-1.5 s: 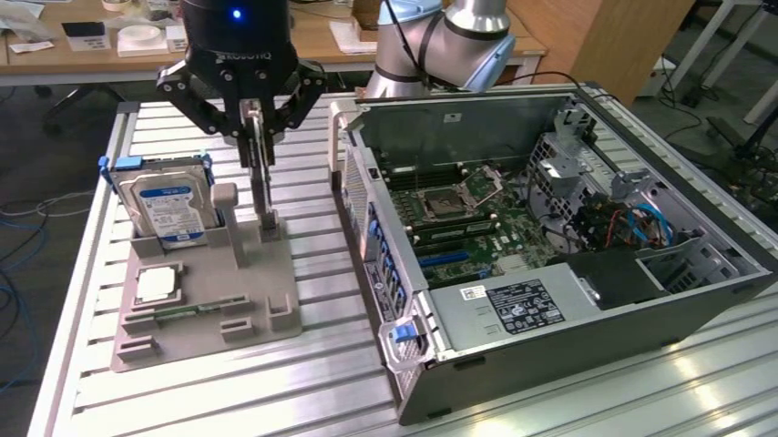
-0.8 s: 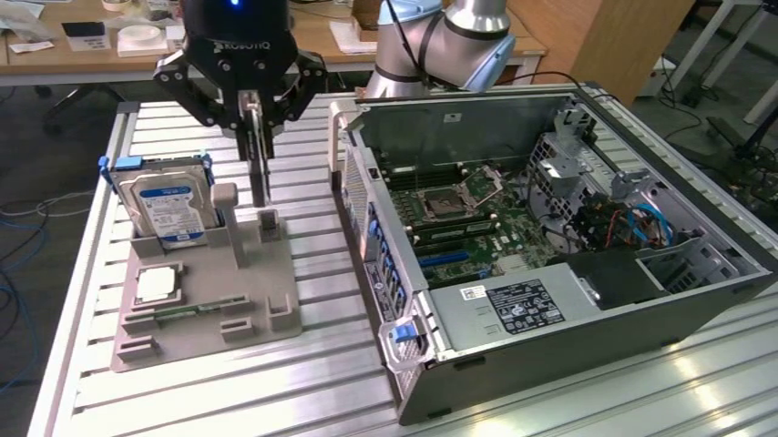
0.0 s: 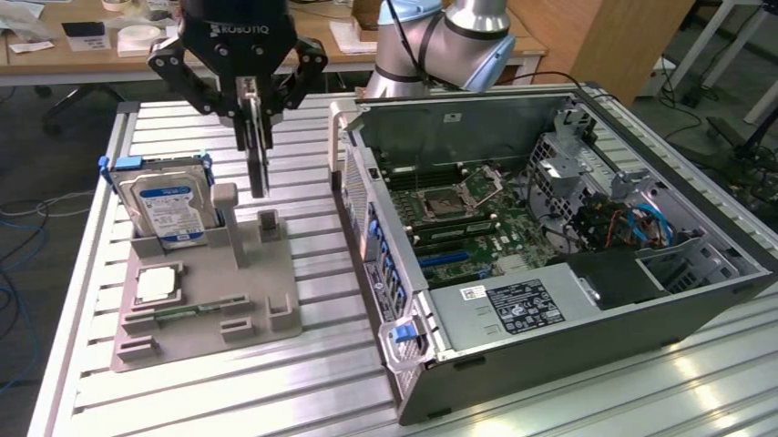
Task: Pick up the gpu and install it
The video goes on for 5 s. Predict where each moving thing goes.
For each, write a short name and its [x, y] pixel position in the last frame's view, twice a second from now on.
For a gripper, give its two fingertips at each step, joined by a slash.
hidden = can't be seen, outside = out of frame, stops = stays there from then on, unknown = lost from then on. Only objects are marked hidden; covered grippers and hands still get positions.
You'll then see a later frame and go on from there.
graphics card: [255, 149] [254, 142] [252, 135] [250, 129] [247, 123] [246, 120] [248, 120] [255, 120] [265, 118] [272, 117] [278, 117]
black two-finger gripper: [243, 149]/[266, 147] [242, 142]/[265, 140] [240, 135]/[264, 133] [237, 129]/[262, 127] [234, 124]/[259, 122] [232, 121]/[258, 119] [236, 121]/[261, 119] [242, 121]/[268, 119] [252, 120]/[278, 118] [259, 120]/[284, 117] [265, 119]/[290, 117]

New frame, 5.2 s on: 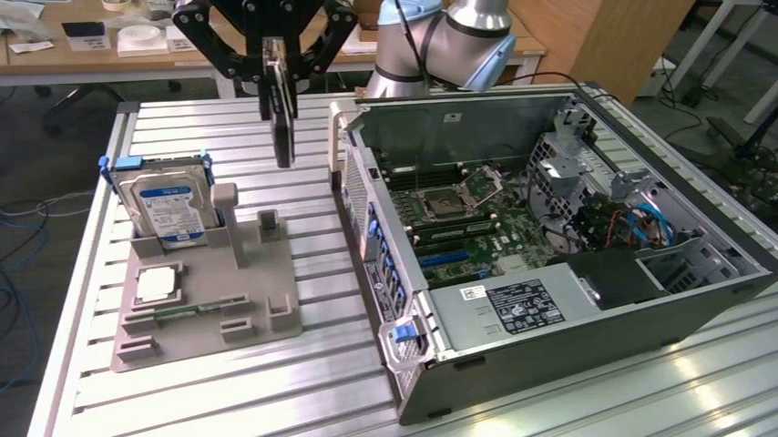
graphics card: [281, 117] [285, 116] [289, 116] [293, 115] [297, 115] [302, 115] [308, 114] [314, 113] [321, 113] [327, 113] [333, 112]
black two-finger gripper: [267, 119]/[292, 117] [272, 118]/[296, 116] [277, 118]/[300, 116] [281, 118]/[304, 115] [283, 118]/[306, 115] [289, 118]/[312, 115] [294, 118]/[317, 115] [301, 117]/[324, 115] [307, 117]/[331, 114] [314, 116]/[337, 114] [320, 116]/[343, 113]

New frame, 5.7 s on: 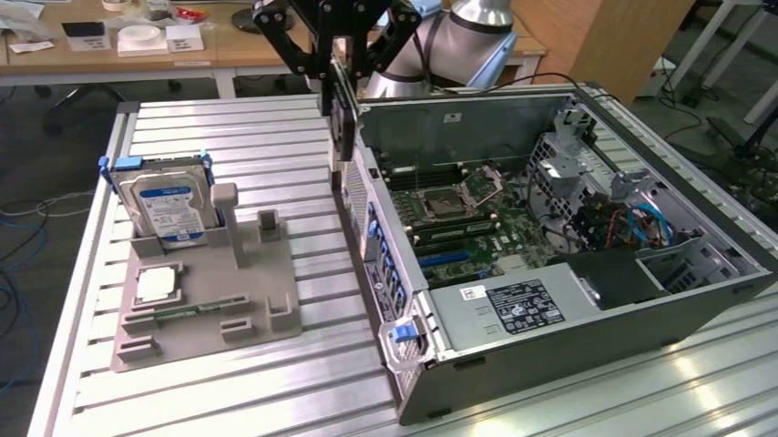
graphics card: [342, 112] [347, 111] [352, 110] [357, 110] [364, 109] [370, 109] [375, 109] [381, 108] [388, 108] [396, 107] [404, 106]
black two-finger gripper: [328, 115]/[351, 113] [333, 114]/[356, 112] [338, 114]/[361, 112] [344, 114]/[367, 112] [350, 114]/[373, 111] [356, 113]/[378, 111] [362, 112]/[384, 110] [368, 112]/[390, 110] [375, 111]/[397, 109] [383, 111]/[405, 108] [391, 110]/[413, 108]

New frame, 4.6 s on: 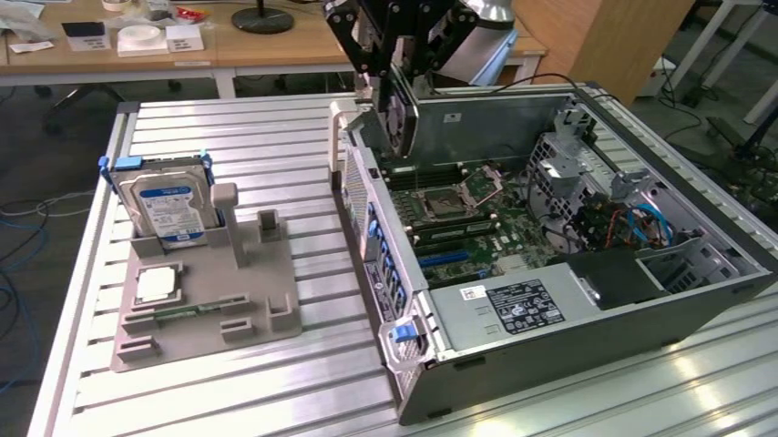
graphics card: [397, 107] [406, 106] [414, 106] [422, 105] [429, 104] [437, 104] [443, 104] [450, 103] [460, 102] [468, 102] [476, 101]
black two-finger gripper: [384, 110]/[406, 108] [393, 110]/[415, 108] [401, 110]/[423, 108] [409, 110]/[431, 108] [417, 109]/[439, 107] [424, 108]/[446, 106] [430, 108]/[452, 106] [438, 108]/[459, 105] [447, 107]/[468, 105] [455, 106]/[477, 104] [464, 106]/[485, 104]

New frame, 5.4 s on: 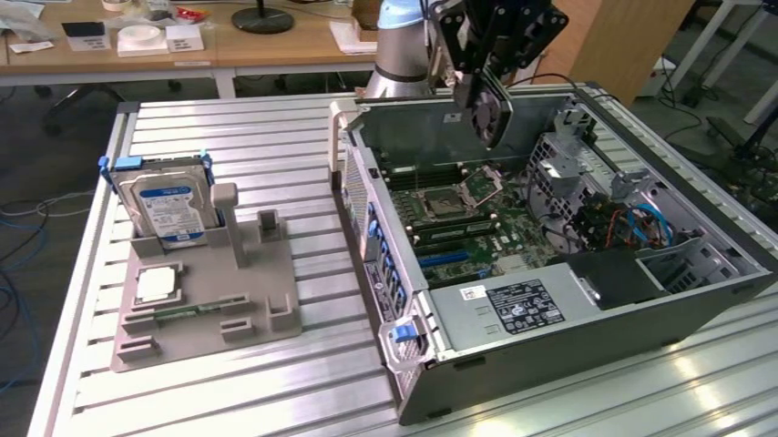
graphics card: [483, 101] [492, 100] [502, 99] [506, 98] [506, 98] [512, 98] [520, 97] [533, 95] stops
black two-finger gripper: [470, 106]/[491, 103] [480, 106]/[501, 103] [491, 105]/[510, 102] [495, 104]/[515, 102] [496, 104]/[515, 102] [503, 104]/[522, 102] [512, 104]/[530, 102] [526, 103]/[543, 100] [532, 103]/[550, 100] stops

